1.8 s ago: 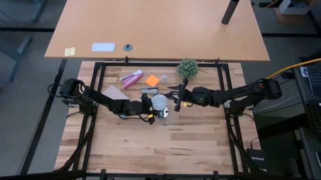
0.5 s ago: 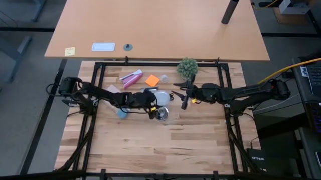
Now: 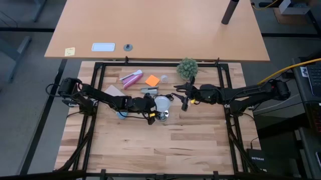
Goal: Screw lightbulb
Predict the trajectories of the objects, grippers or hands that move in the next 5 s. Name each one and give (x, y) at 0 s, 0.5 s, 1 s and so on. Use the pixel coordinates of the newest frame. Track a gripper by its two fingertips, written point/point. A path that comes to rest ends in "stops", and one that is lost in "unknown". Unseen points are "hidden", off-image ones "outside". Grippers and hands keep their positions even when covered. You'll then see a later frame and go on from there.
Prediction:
robot's left gripper: (161, 107)/(163, 111) (161, 106)/(162, 111) (161, 108)/(162, 113) (160, 109)/(162, 113) (159, 108)/(160, 113) (159, 108)/(160, 113) (159, 109)/(160, 113) (158, 109)/(160, 113) (156, 109)/(158, 114) (156, 109)/(157, 113) (153, 111)/(154, 115)
robot's right gripper: (172, 93)/(174, 87) (171, 95)/(173, 89) (168, 102)/(169, 96) (166, 104)/(166, 98) (166, 104)/(167, 98) (165, 105)/(165, 99) (162, 106)/(163, 100) stops

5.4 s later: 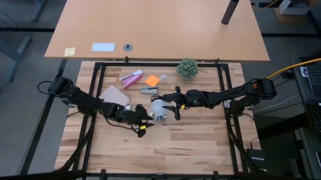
robot's left gripper: (154, 119)/(155, 124) (156, 116)/(157, 121) (155, 115)/(156, 120) (154, 112)/(156, 117) (153, 110)/(155, 114) (152, 110)/(155, 114) (152, 111)/(154, 115) (152, 117)/(154, 121) (152, 117)/(154, 121) (154, 122)/(155, 126) (155, 121)/(155, 121)
robot's right gripper: (162, 107)/(163, 101) (162, 107)/(163, 101) (162, 107)/(163, 102) (163, 108)/(163, 103) (163, 109)/(163, 104) (163, 109)/(163, 103) (164, 107)/(165, 101) (166, 102)/(167, 96) (175, 88)/(177, 83) (175, 95)/(175, 93) (169, 98)/(169, 98)

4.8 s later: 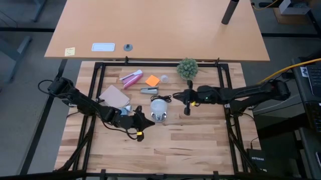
robot's left gripper: (155, 123)/(155, 124) (156, 118)/(156, 118) (155, 117)/(155, 117) (155, 118)/(155, 118) (154, 117)/(154, 117) (153, 115)/(153, 115) (153, 114)/(153, 114) (152, 113)/(152, 113) (152, 112)/(152, 112) (152, 110)/(152, 110) (151, 109)/(151, 109)
robot's right gripper: (173, 97)/(173, 97) (168, 97)/(168, 97) (167, 101)/(167, 101) (167, 102)/(167, 102) (167, 101)/(167, 101) (167, 103)/(167, 103) (167, 105)/(167, 105) (167, 106)/(167, 106) (167, 109)/(167, 109) stops

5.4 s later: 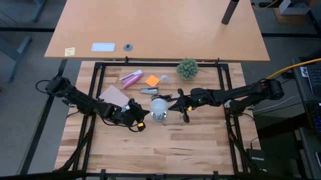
robot's left gripper: (150, 112)/(150, 112) (153, 115)/(153, 115) (153, 115)/(153, 115) (154, 114)/(154, 114) (154, 112)/(154, 112) (152, 111)/(152, 111) (152, 109)/(152, 109) (152, 109)/(152, 109) (152, 109)/(152, 109) (151, 120)/(151, 120) (154, 118)/(154, 118)
robot's right gripper: (169, 109)/(168, 109) (167, 100)/(167, 100) (166, 99)/(166, 99) (166, 102)/(166, 102) (167, 105)/(167, 104) (167, 107)/(167, 107) (167, 111)/(167, 111) (168, 112)/(168, 112) (169, 109)/(169, 109) (172, 104)/(172, 104) (171, 101)/(171, 101)

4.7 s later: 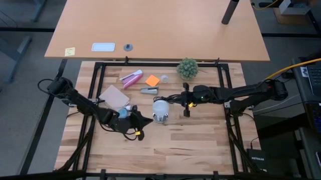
robot's left gripper: (153, 120)/(153, 120) (156, 117)/(156, 117) (158, 117)/(158, 117) (157, 116)/(157, 116) (157, 116)/(157, 116) (157, 116)/(157, 116) (157, 116)/(157, 116) (155, 114)/(155, 114) (153, 113)/(153, 113) (152, 113)/(153, 113) (152, 118)/(152, 118)
robot's right gripper: (171, 101)/(171, 101) (171, 100)/(171, 100) (171, 99)/(171, 99) (169, 102)/(169, 101) (169, 104)/(169, 104) (168, 101)/(168, 101) (167, 103)/(167, 103) (167, 106)/(167, 106) (167, 109)/(167, 109) (168, 111)/(168, 111) (170, 106)/(170, 105)

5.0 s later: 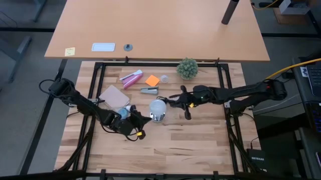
robot's left gripper: (152, 118)/(152, 118) (153, 118)/(153, 118) (152, 113)/(152, 113) (151, 112)/(151, 112) (151, 116)/(151, 116) (151, 116)/(151, 116) (152, 113)/(152, 113) (151, 112)/(151, 112) (151, 110)/(151, 110) (151, 108)/(151, 108) (149, 107)/(149, 107)
robot's right gripper: (170, 106)/(170, 105) (167, 102)/(167, 102) (166, 103)/(166, 102) (166, 106)/(166, 106) (166, 103)/(166, 103) (164, 102)/(164, 102) (164, 104)/(164, 103) (164, 104)/(164, 104) (165, 107)/(165, 107) stops

